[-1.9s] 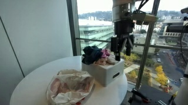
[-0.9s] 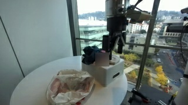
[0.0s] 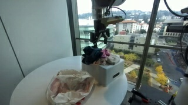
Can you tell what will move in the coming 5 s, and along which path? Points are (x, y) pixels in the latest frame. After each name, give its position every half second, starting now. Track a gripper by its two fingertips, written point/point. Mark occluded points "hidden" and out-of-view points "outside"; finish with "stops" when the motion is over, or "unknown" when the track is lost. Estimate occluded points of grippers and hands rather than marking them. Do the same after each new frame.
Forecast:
dark teal garment: (92, 55) (92, 55) (92, 55) (92, 55) (91, 56) (93, 53) (95, 51) (98, 50) (99, 53) (99, 54) (99, 55)
pink cloth: (105, 54) (105, 54) (105, 54) (105, 54) (105, 54) (105, 53) (106, 51) (108, 51) (108, 57) stops
gripper: (105, 44)/(96, 48) (103, 48)/(96, 52) (100, 50)/(94, 54) (99, 53)/(95, 57) (98, 56)/(97, 57) (99, 48)/(98, 49) (102, 34)/(101, 34) (106, 41)/(106, 42) (107, 41)/(102, 44) (104, 45)/(97, 49) (103, 49)/(97, 53)

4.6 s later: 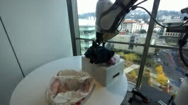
dark teal garment: (99, 55) (99, 55) (100, 53) (98, 46) (91, 38) (81, 38) (77, 38) (76, 40) (75, 43) (74, 50) (73, 61)
gripper: (103, 47)/(96, 51) (103, 49)/(98, 53) (101, 49)/(100, 50) (101, 36)/(100, 36) (90, 14)/(90, 15) (80, 10)/(79, 11) outside (74, 3)/(73, 4) (73, 8)/(73, 8) (73, 18)/(72, 19) (67, 31)/(66, 32)

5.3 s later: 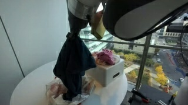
dark teal garment: (73, 66) (78, 79) (76, 86) (76, 87) (76, 92) (74, 97) (66, 99) (59, 102) (58, 102) stops
white and red plastic bag: (70, 89) (70, 89) (70, 89) (70, 89) (69, 90) (67, 91) (60, 94) (54, 98) stops
gripper: (72, 38)/(72, 39) (75, 60)/(74, 61) (71, 67)/(71, 68) (76, 72)/(76, 72) (78, 83)/(78, 84) (71, 91)/(70, 92) (64, 89)/(62, 97) (63, 84)/(58, 100) (64, 67)/(55, 80) (59, 74)/(48, 88) (49, 80)/(38, 94)

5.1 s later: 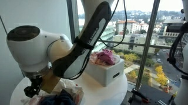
dark teal garment: (58, 101) (58, 101) (58, 101) (59, 101) (59, 101) (59, 101) (59, 101) (59, 101) (59, 101) (60, 101) (62, 99)
white and red plastic bag: (54, 97) (54, 97) (54, 97) (53, 98) (53, 97) (53, 97) (53, 98) (53, 98) (53, 98) (56, 96) (62, 92)
gripper: (48, 79)/(37, 93) (53, 83)/(44, 95) (52, 94)/outside (48, 95)/outside (51, 85)/(43, 99) (49, 90)/(42, 104) (49, 93)/outside (50, 92)/(43, 104) (48, 96)/(46, 101) (54, 91)/(53, 92) (64, 81)/(64, 81)

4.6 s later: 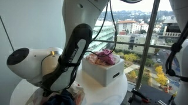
dark teal garment: (60, 100) (63, 99) (65, 98) (66, 98) (69, 96) (70, 95) (72, 94) (73, 93) stops
white and red plastic bag: (57, 95) (64, 92) (70, 89) (77, 85) (76, 84) (75, 83) stops
gripper: (55, 89)/(55, 89) (69, 79)/(68, 79) (83, 67)/(83, 67) (85, 60)/(85, 60) (79, 59)/(79, 59) (77, 54)/(77, 54) (79, 55)/(78, 58) (81, 49)/(77, 57) (95, 45)/(88, 52) (104, 49)/(96, 54) (109, 51)/(101, 55)

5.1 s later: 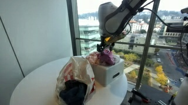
pink cloth: (107, 57) (107, 58) (108, 59) (107, 57) (105, 48) (94, 53) (84, 58) (76, 64) (75, 73) (74, 80) (74, 80)
gripper: (110, 51)/(102, 55) (109, 53)/(102, 57) (108, 57)/(105, 58) (107, 54)/(106, 55) (105, 39)/(104, 39) (91, 21)/(90, 22) (75, 24)/(73, 24) (70, 52)/(69, 54) (70, 61)/(70, 63) (70, 69)/(69, 71) (67, 78)/(67, 79)

